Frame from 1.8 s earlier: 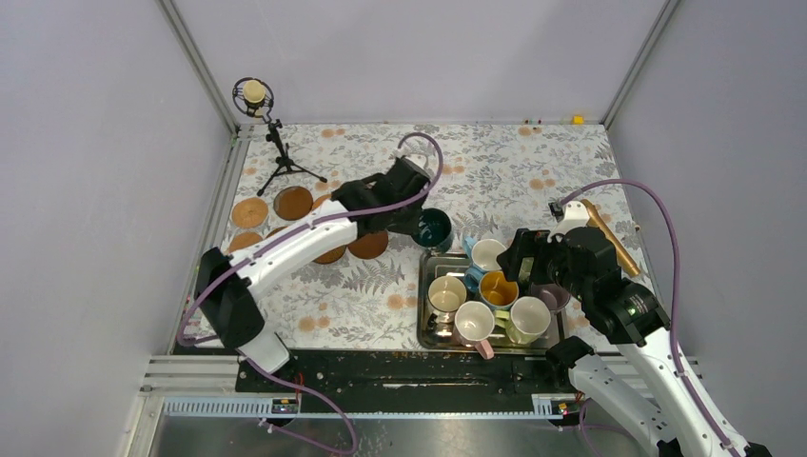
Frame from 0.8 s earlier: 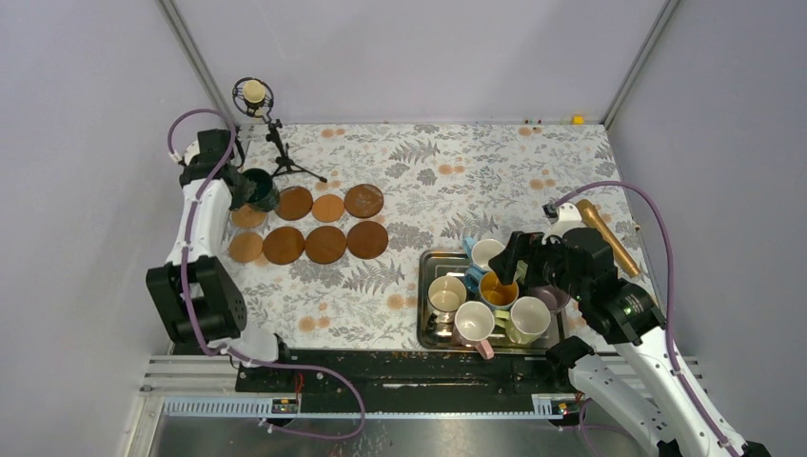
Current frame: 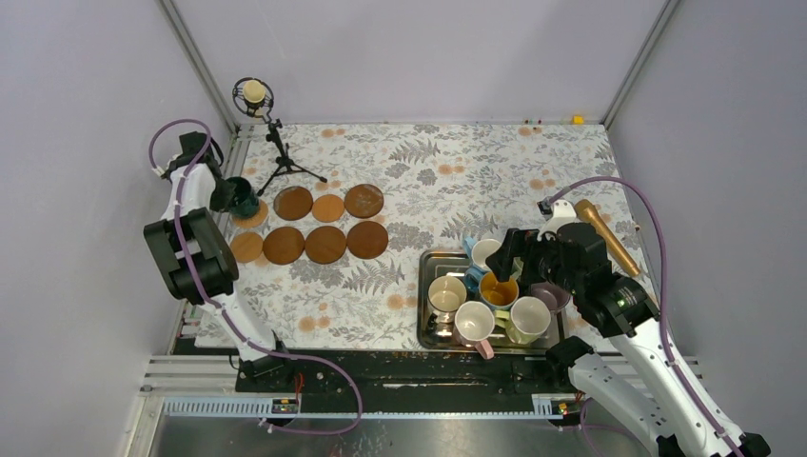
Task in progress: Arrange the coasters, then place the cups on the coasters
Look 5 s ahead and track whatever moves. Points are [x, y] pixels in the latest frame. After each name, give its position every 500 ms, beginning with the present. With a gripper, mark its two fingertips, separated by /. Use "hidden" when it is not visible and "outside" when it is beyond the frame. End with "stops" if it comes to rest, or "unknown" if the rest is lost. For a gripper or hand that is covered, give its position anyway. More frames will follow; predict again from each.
robot's left gripper: [226, 209]/[226, 208] [229, 211]/[230, 210] [226, 213]/[232, 203] [218, 208]/[230, 190] [232, 202]/[250, 171] [340, 204]/[370, 194] [396, 245]/[425, 251] [417, 264]/[441, 273] [427, 278]/[441, 284] [429, 286]/[432, 288] [429, 286]/[430, 287]
robot's right gripper: [487, 259]/[520, 256] [487, 259]/[520, 256] [487, 257]/[520, 255] [486, 257]/[519, 254] [479, 260]/[511, 259] [488, 256]/[523, 254] [493, 256]/[528, 256] [496, 258]/[531, 258] [501, 263]/[537, 263] stops

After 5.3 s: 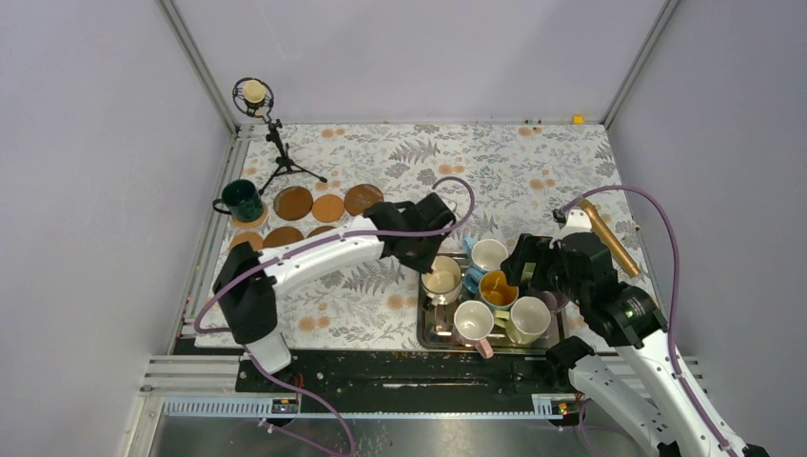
cream mug: [441, 279] [382, 219] [323, 185] [295, 179] [288, 184] [288, 188] stops
robot's left gripper: [424, 268]/[426, 269] [366, 212]/[367, 212] [298, 192]/[299, 192] [274, 181]/[275, 180] [272, 190]/[274, 190] [270, 193]/[271, 192] [266, 195]/[274, 191] [255, 193]/[286, 176] [255, 173]/[287, 154] [318, 211]/[352, 207] [383, 269]/[410, 279]
robot's right gripper: [503, 264]/[538, 265] [500, 266]/[535, 266] [501, 266]/[535, 265] [501, 267]/[536, 265] [501, 267]/[535, 265] [501, 267]/[536, 265] [503, 266]/[538, 264] [501, 266]/[537, 264] [492, 272]/[525, 272] [498, 270]/[513, 270] [499, 267]/[519, 268]

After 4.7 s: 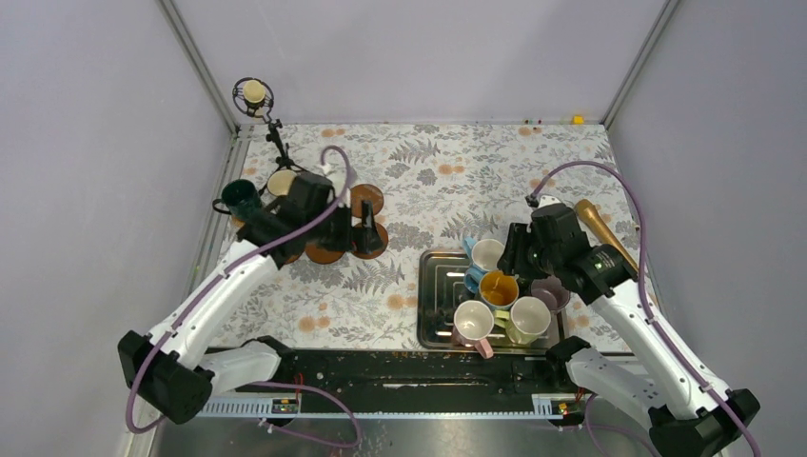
pink mug: [474, 324] [474, 324] [474, 324] [474, 324] [474, 324] [468, 324] [456, 309] [399, 247] [353, 211] [327, 188] [329, 193]
robot's left gripper: [352, 242]/[383, 245] [417, 285]/[441, 300] [450, 302]/[466, 314] [452, 304]/[466, 315] [456, 311]/[461, 314] [454, 310]/[455, 311] [441, 293]/[442, 294] [382, 238]/[383, 238] [326, 198]/[327, 198] [307, 186]/[308, 186] [310, 190]/[311, 190]
robot's right gripper: [499, 264]/[515, 265] [503, 270]/[525, 272] [524, 268]/[550, 271] [524, 275]/[550, 280] [526, 275]/[553, 280] [529, 275]/[556, 281] stops

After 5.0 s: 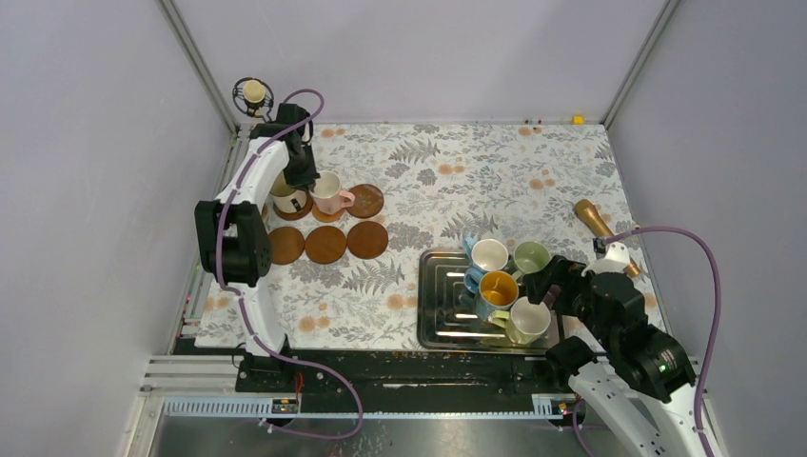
light blue mug with white interior: [487, 258] [487, 258] [487, 258] [487, 258] [487, 258] [487, 258] [487, 258] [482, 246] [448, 223] [400, 204] [379, 196]
robot's left gripper: [310, 190]/[311, 190] [302, 188]/[315, 185] [292, 177]/[319, 169] [298, 206]/[332, 196] [324, 242]/[355, 237] [326, 249]/[358, 248] [333, 252]/[364, 252] [326, 249]/[358, 249] [310, 243]/[344, 240] [292, 238]/[328, 232] [292, 238]/[328, 232]
robot's right gripper: [526, 276]/[560, 282] [525, 276]/[560, 282] [523, 276]/[557, 283] [514, 282]/[537, 286] [503, 271]/[527, 274] [499, 237]/[520, 237] [496, 251]/[513, 250] [502, 243]/[502, 243] [471, 213]/[471, 213] [419, 192]/[419, 192] [389, 185]/[389, 185]

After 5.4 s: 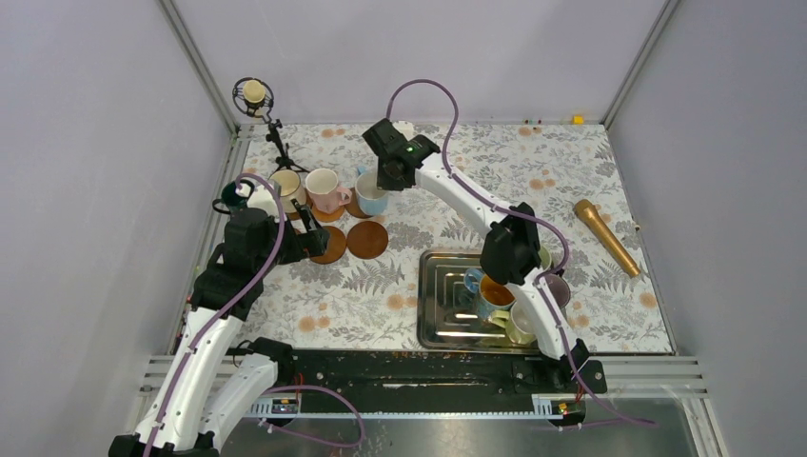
blue mug with orange interior: [494, 293] [494, 293] [494, 293] [494, 293] [494, 293] [494, 293] [494, 293] [494, 293] [494, 293] [490, 298] [474, 294]
robot's left gripper: [292, 238]/[328, 232] [293, 238]/[329, 233] [292, 238]/[328, 232] [291, 238]/[328, 232] [288, 242]/[325, 234] [312, 244]/[345, 242] [366, 265]/[395, 269] [462, 269]/[488, 278] [467, 278]/[490, 287] [475, 286]/[482, 289] [458, 282]/[459, 282]
robot's right gripper: [389, 186]/[389, 186] [384, 184]/[384, 184] [382, 182]/[384, 183] [373, 173]/[381, 174] [386, 156]/[401, 158] [451, 238]/[478, 237] [487, 258]/[523, 258] [524, 266]/[561, 266] [540, 269]/[577, 271] stops

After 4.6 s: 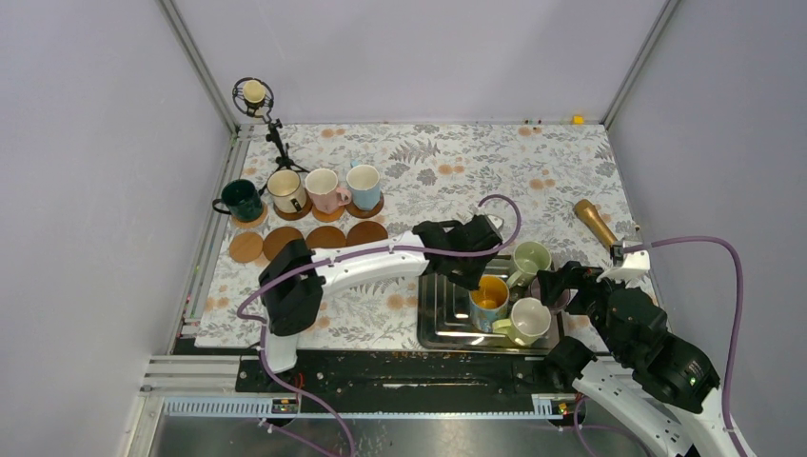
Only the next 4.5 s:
blue mug with orange interior: [488, 300] [468, 292] [403, 262] [346, 240] [346, 234] [361, 229] stops
robot's left gripper: [474, 286]/[476, 287] [453, 275]/[454, 276] [385, 251]/[386, 251] [305, 234]/[306, 234] [327, 233]/[328, 233] [345, 227]/[346, 227] [346, 219]/[347, 218] [344, 222]/[345, 222] [345, 217]/[347, 217] [340, 216]/[355, 213]

